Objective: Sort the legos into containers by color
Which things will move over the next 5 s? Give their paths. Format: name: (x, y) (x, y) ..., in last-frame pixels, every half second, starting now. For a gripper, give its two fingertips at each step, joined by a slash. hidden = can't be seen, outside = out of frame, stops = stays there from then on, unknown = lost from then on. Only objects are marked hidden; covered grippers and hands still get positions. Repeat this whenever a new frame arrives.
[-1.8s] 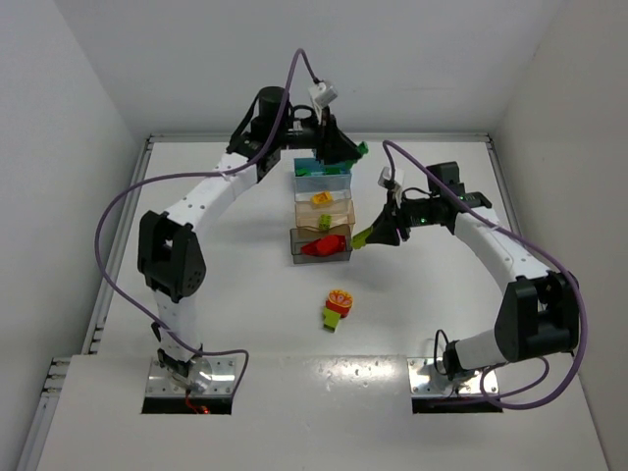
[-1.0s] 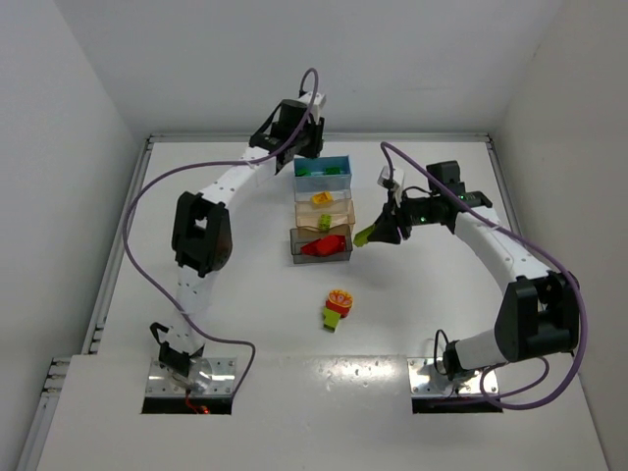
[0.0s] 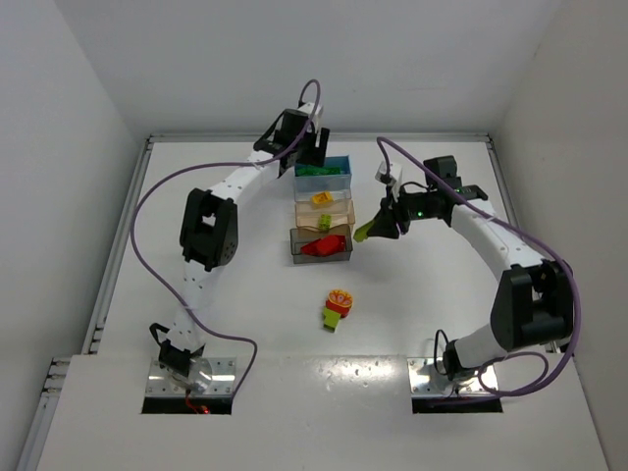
long lime lego brick: (364, 232) (347, 217) (342, 207) (339, 213) (334, 220) stops
round orange patterned lego: (339, 298) (339, 298) (339, 298) (339, 298) (339, 298) (339, 298) (339, 298) (339, 298) (344, 300) (353, 293) (360, 277)
red lego brick: (338, 307) (338, 307) (338, 307) (338, 307) (338, 307) (338, 307) (338, 307) (338, 307) hidden hidden (352, 282)
robot's left gripper: (299, 151)/(323, 157) (293, 123)/(322, 127) (261, 127)/(293, 128) (269, 154)/(298, 158) (273, 187)/(300, 196) (288, 259)/(307, 269) (302, 310)/(318, 322) (314, 318)/(334, 331) (321, 316)/(343, 329) (330, 314)/(340, 321) (332, 284)/(340, 294)
robot's right gripper: (367, 232)/(370, 224) (351, 215)/(354, 208) (344, 206)/(349, 200) (338, 207)/(350, 194) (356, 202)/(372, 186) (382, 222)/(401, 207) (397, 236)/(417, 220) (404, 244)/(425, 229) (406, 250)/(426, 235) (407, 253)/(427, 237) (381, 268)/(392, 256)

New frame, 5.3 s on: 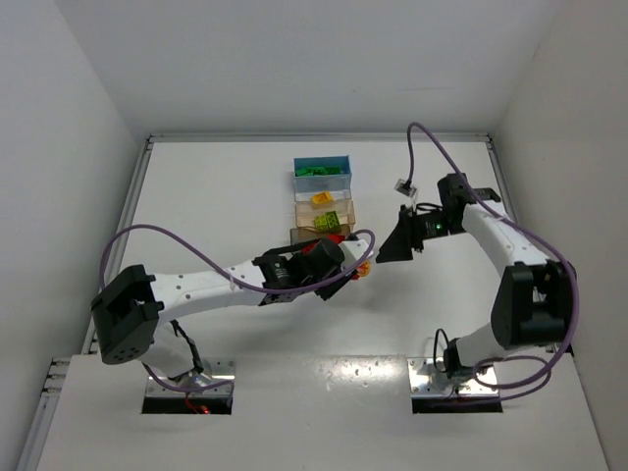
round orange patterned lego: (362, 266) (366, 261) (368, 257) (372, 249) (381, 232) (391, 203) (392, 196) (391, 196) (376, 199) stops
red lego brick: (354, 270) (358, 265) (360, 261) (364, 255) (372, 238) (382, 207) (382, 199) (381, 198) (366, 203) (362, 203) (361, 207)
lime lego brick: hidden hidden hidden hidden hidden (373, 207) (374, 199) (373, 198) (356, 203) (352, 204) (350, 207)
robot's left gripper: (332, 273)/(340, 283) (335, 269)/(342, 279) (341, 265)/(348, 275) (341, 264)/(348, 274) (329, 261)/(337, 271) (317, 214)/(327, 218) (306, 212)/(317, 214) (301, 203)/(323, 206) (342, 205)/(352, 209) (351, 210)/(352, 215) (346, 214)/(350, 219)
robot's right gripper: (376, 259)/(378, 252) (377, 267)/(377, 262) (374, 257)/(374, 251) (368, 255)/(368, 253) (379, 237)/(379, 233) (391, 206)/(397, 200) (392, 200)/(398, 195) (391, 198)/(398, 194) (379, 200)/(383, 197) (373, 201)/(374, 199) (373, 205)/(373, 204)

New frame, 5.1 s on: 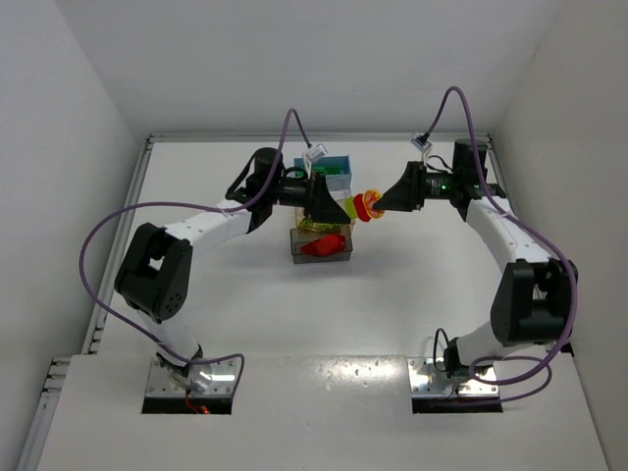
round orange patterned lego: (373, 203) (373, 204) (372, 204) (383, 202) (393, 202) (359, 187) (332, 177) (328, 187) (328, 196) stops
red lego brick: (361, 207) (361, 208) (361, 209) (354, 209) (335, 206) (303, 189) (277, 188) (276, 188) (281, 189) (296, 186) (301, 188)
lime lego brick: (350, 207) (351, 208) (351, 209) (344, 208) (325, 204) (294, 192) (269, 192) (269, 192) (274, 193) (288, 190) (293, 191)
yellow-orange lego brick: hidden hidden hidden hidden (322, 198) (322, 198) (322, 198) (321, 198) (310, 196) stops
robot's left gripper: (346, 214)/(350, 219) (350, 204)/(350, 210) (350, 208)/(351, 210) (339, 218)/(343, 220) (325, 207)/(331, 210) (285, 190)/(292, 193) (264, 193)/(271, 194) (263, 193)/(271, 194) (268, 194)/(275, 194) (284, 188)/(288, 189) (290, 191)/(293, 193)
robot's right gripper: (373, 205)/(373, 203) (373, 206)/(373, 204) (372, 205)/(372, 203) (389, 198)/(389, 196) (395, 205)/(399, 202) (354, 189)/(359, 184) (330, 180)/(336, 176) (325, 186)/(335, 179) (318, 180)/(326, 172) (310, 191)/(307, 183) (300, 193)/(297, 186)

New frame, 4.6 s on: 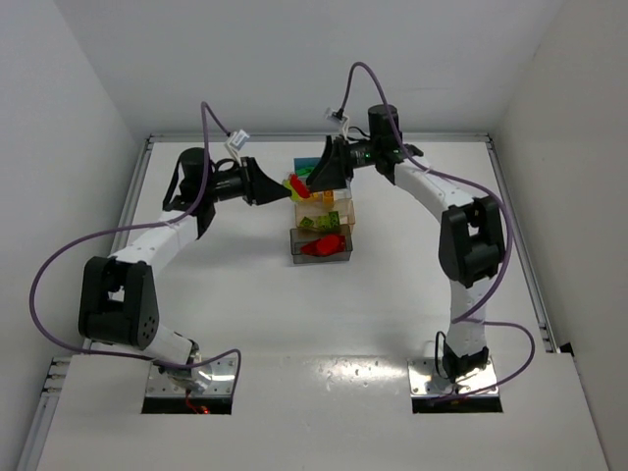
red lego brick: (299, 185) (302, 188) (310, 192) (346, 205) (352, 230) (336, 233) (316, 236) (307, 236) (306, 242) stops
lime lego brick: (291, 189) (294, 192) (294, 196) (284, 211) (289, 191) (289, 190) (277, 183) (272, 182) (280, 184) (313, 194) (319, 206)
robot's left gripper: (287, 190)/(291, 191) (290, 192)/(294, 194) (290, 195)/(294, 198) (279, 211)/(285, 214) (287, 193)/(294, 195) (284, 190)/(292, 191) (270, 184)/(279, 184) (262, 184)/(271, 183) (272, 184)/(280, 183) (309, 192)/(317, 193) (311, 206)/(322, 206)
robot's right gripper: (309, 190)/(305, 182) (298, 192)/(296, 188) (300, 190)/(299, 187) (341, 210)/(343, 206) (350, 233)/(352, 226) (331, 238)/(332, 230) (310, 244)/(310, 236) (301, 243)/(302, 230) (307, 234)/(311, 215) (358, 203)/(371, 187) (369, 198)/(384, 183)

